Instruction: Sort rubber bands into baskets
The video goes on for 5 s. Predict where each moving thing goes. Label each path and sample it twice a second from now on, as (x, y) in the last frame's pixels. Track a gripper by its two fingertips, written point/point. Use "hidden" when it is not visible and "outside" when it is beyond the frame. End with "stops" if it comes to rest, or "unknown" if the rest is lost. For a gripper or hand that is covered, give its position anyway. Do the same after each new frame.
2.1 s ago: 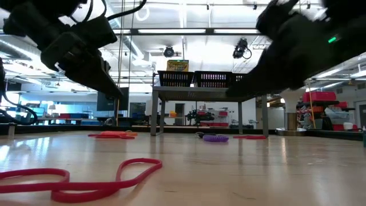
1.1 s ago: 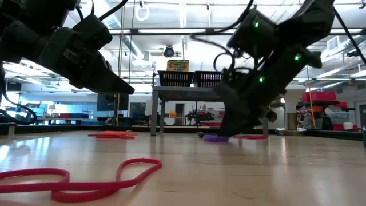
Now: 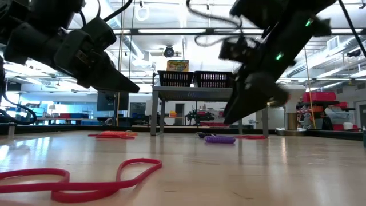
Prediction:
purple coil hair tie: (220, 140) (220, 140) (220, 140) (226, 100) (234, 50) hidden hidden hidden hidden hidden hidden
robot's left gripper: (138, 90)/(138, 90) (139, 90)/(139, 89) (142, 88)/(142, 87) (143, 88)/(142, 88) (143, 87)/(143, 87) (143, 87)/(143, 87) (143, 87)/(143, 87) (143, 87)/(143, 87) (143, 86)/(143, 86) (144, 84)/(144, 84) (146, 80)/(146, 79)
robot's right gripper: (226, 124)/(224, 117) (223, 131)/(220, 128) (223, 145)/(220, 141) (220, 105)/(220, 105) (231, 45)/(231, 46) (236, 72)/(237, 73) (235, 75)/(240, 75) (233, 62)/(237, 62) (224, 41)/(224, 41) (234, 43)/(234, 43) (225, 53)/(225, 54)

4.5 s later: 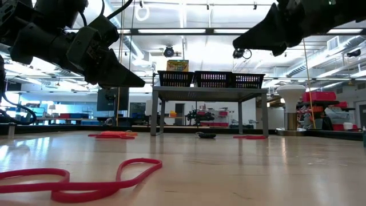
red rubber band: (111, 136) (111, 136) (111, 136) (111, 136) (111, 136) (111, 136) (111, 136) (111, 136) (111, 136) (113, 134) (126, 122)
robot's left gripper: (144, 84)/(144, 84) (146, 80)/(146, 79) (148, 77)/(148, 77) (124, 117)/(124, 117) (112, 122)/(110, 123) (108, 131)/(106, 131) (126, 123)/(126, 123) (129, 121)/(127, 122) (122, 134)/(120, 136) (121, 136)/(120, 136) (133, 114)/(133, 114)
robot's right gripper: (234, 43)/(234, 43) (225, 53)/(225, 54) (223, 55)/(223, 56) stops

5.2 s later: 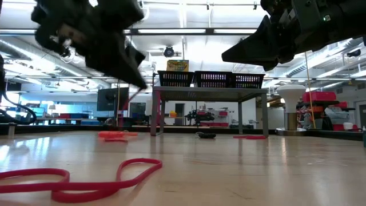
red rubber band: (134, 114) (140, 100) (146, 85) (167, 83) (171, 86) (173, 88) (178, 83) (184, 76) (190, 81) (197, 88) (204, 95)
robot's left gripper: (146, 89)/(146, 89) (168, 48)/(168, 47) (147, 33)/(147, 33) (168, 40)/(168, 40) (171, 41)/(171, 40) (173, 48)/(173, 47) (176, 48)/(176, 48) (183, 38)/(183, 38) (187, 21)/(187, 21) (190, 34)/(190, 32) (146, 50)/(143, 41)
robot's right gripper: (222, 57)/(222, 57) (223, 56)/(223, 57) (223, 55)/(223, 56) (224, 54)/(224, 55) (225, 56)/(224, 57) (219, 62)/(218, 69) (203, 60)/(207, 68) (203, 58)/(206, 68) (197, 51)/(201, 62) (195, 62)/(195, 63) (197, 63)/(197, 63)

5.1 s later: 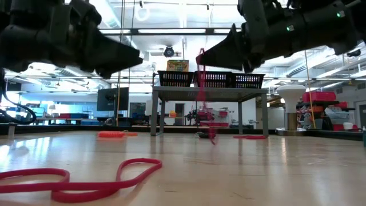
red rubber band: (206, 96) (208, 69) (210, 41) (202, 69) hidden hidden hidden hidden hidden hidden hidden
robot's left gripper: (142, 60)/(139, 53) (142, 74)/(142, 71) (143, 75)/(143, 73) (143, 75)/(143, 73) (143, 79)/(143, 75) (143, 79)/(143, 75) (143, 79)/(143, 75) (141, 86)/(141, 83) (140, 89)/(140, 89) (141, 106)/(140, 106) (86, 103)/(57, 99)
robot's right gripper: (196, 60)/(196, 60) (202, 12)/(202, 12) (208, 22)/(208, 22) (203, 60)/(204, 60) (206, 69)/(215, 70) (206, 65)/(218, 72) (205, 58)/(213, 63) (198, 62)/(198, 62) (222, 78)/(222, 78) (235, 80)/(234, 80) (230, 93)/(229, 94)

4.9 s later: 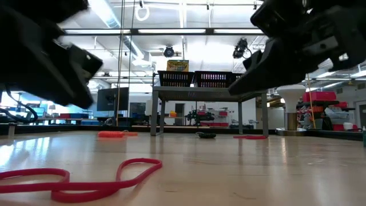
red rubber band: (78, 180) (78, 180) (81, 166) (97, 137) (170, 52) (191, 46) (199, 61) (204, 70) hidden hidden hidden
robot's left gripper: (92, 105)/(75, 102) (113, 124)/(30, 133) (94, 177)/(70, 186) (102, 88)/(101, 88) outside (195, 19)/(195, 19) (206, 53)/(207, 53) (206, 57)/(210, 56) (200, 53)/(204, 55) (182, 63)/(182, 65) (124, 99)/(124, 99)
robot's right gripper: (231, 91)/(230, 91) (227, 86)/(226, 87) (226, 85)/(225, 86) (226, 83)/(224, 84) (225, 82)/(224, 83) (224, 81)/(223, 81) (222, 82)/(220, 83) (222, 84)/(221, 84) (219, 82)/(218, 82) (216, 85)/(215, 85) (216, 85)/(215, 85)

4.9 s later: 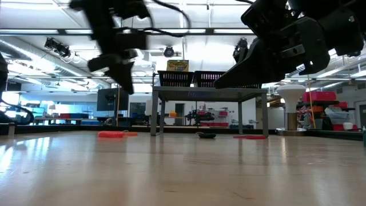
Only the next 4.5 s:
orange coil hair tie: (111, 134) (111, 134) (110, 134) (124, 131) (156, 87) (186, 94) (196, 83) (203, 69) (231, 43) hidden
robot's left gripper: (133, 94)/(133, 94) (104, 120)/(105, 120) (106, 136)/(107, 136) (121, 127)/(121, 127) (147, 86)/(148, 86) (178, 96)/(179, 95) (187, 82)/(187, 82) (174, 85)/(178, 81) (141, 79)/(145, 75) (138, 89)/(139, 88)
robot's right gripper: (216, 85)/(215, 85) (215, 84)/(214, 84) (215, 84)/(214, 84) (215, 84)/(214, 84) (208, 95)/(209, 96) (200, 76)/(208, 83) (196, 78)/(203, 85) (201, 74)/(202, 75) (235, 28)/(236, 28) (242, 66)/(243, 66)

